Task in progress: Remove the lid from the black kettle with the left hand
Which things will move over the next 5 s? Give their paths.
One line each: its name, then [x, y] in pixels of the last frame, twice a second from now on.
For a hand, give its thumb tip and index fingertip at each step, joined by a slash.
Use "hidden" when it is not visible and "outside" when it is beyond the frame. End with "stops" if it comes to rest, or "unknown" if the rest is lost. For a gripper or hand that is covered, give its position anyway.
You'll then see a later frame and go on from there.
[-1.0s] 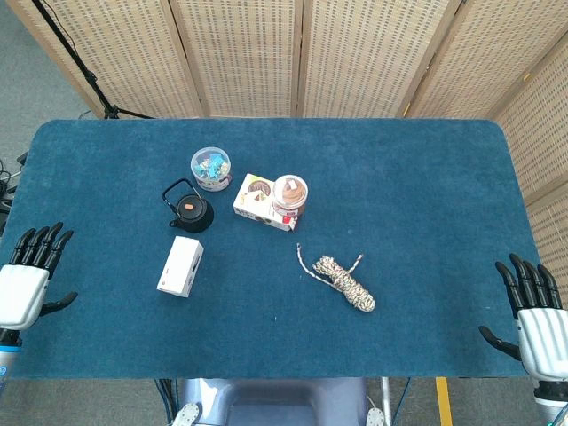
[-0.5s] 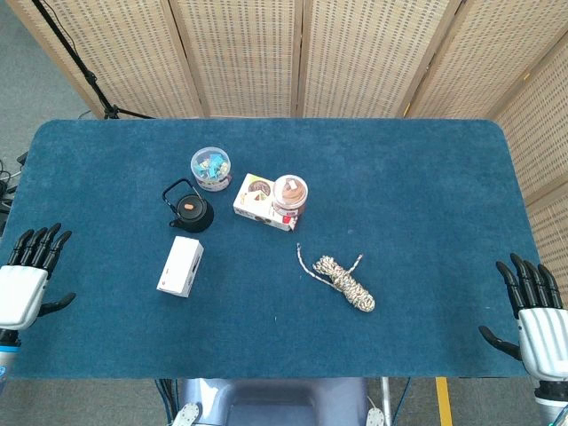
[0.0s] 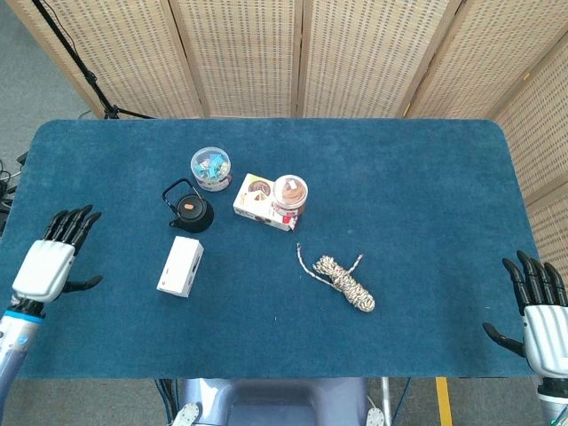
black kettle lid: [190, 208] [190, 208] [190, 208] [190, 208] [190, 208] [190, 208] [190, 208] [190, 208] [189, 206] [178, 203] [144, 225]
left hand: [101, 277]/[100, 213] [150, 226]/[156, 177] [176, 217]/[185, 181] [177, 221]/[185, 193] [181, 219]/[187, 193] [183, 218]/[188, 195] [184, 218]/[189, 197] [184, 218]/[189, 198] [183, 214]/[187, 197] [172, 210]/[175, 196] [139, 231]/[140, 219]
right hand: [484, 324]/[504, 259] [492, 319]/[516, 254] [504, 313]/[532, 248] [503, 311]/[531, 248] [505, 311]/[532, 248] [505, 311]/[532, 248] [506, 311]/[533, 248] [506, 311]/[533, 248] [505, 312]/[533, 248] [502, 314]/[531, 249] [499, 318]/[526, 252]

